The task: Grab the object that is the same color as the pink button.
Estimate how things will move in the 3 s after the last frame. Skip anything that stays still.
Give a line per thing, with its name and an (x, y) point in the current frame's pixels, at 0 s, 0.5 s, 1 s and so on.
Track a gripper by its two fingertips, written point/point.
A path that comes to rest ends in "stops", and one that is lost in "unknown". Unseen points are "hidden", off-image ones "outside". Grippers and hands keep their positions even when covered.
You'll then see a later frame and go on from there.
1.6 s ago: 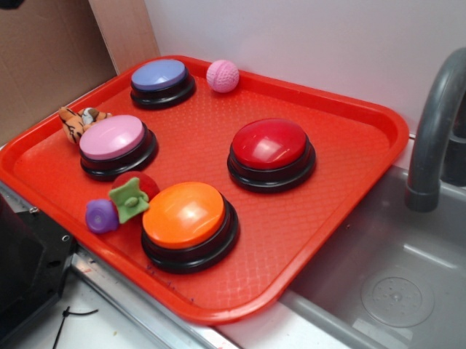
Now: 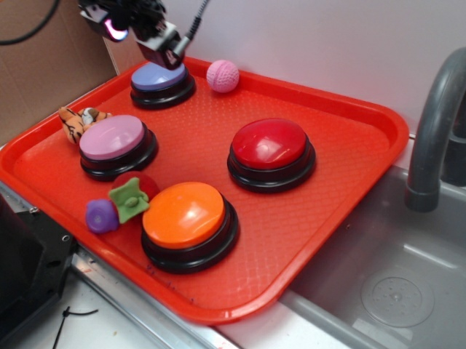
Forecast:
pink textured ball: (223, 76) (223, 76) (223, 76) (214, 72) (200, 64) (186, 56) (178, 51)
robot's right gripper: (130, 38)/(173, 58) (179, 49)/(219, 70) (208, 52)/(244, 75) (218, 66)/(249, 87) (216, 70)/(238, 84) (188, 60)/(212, 70) (148, 32)/(172, 38)

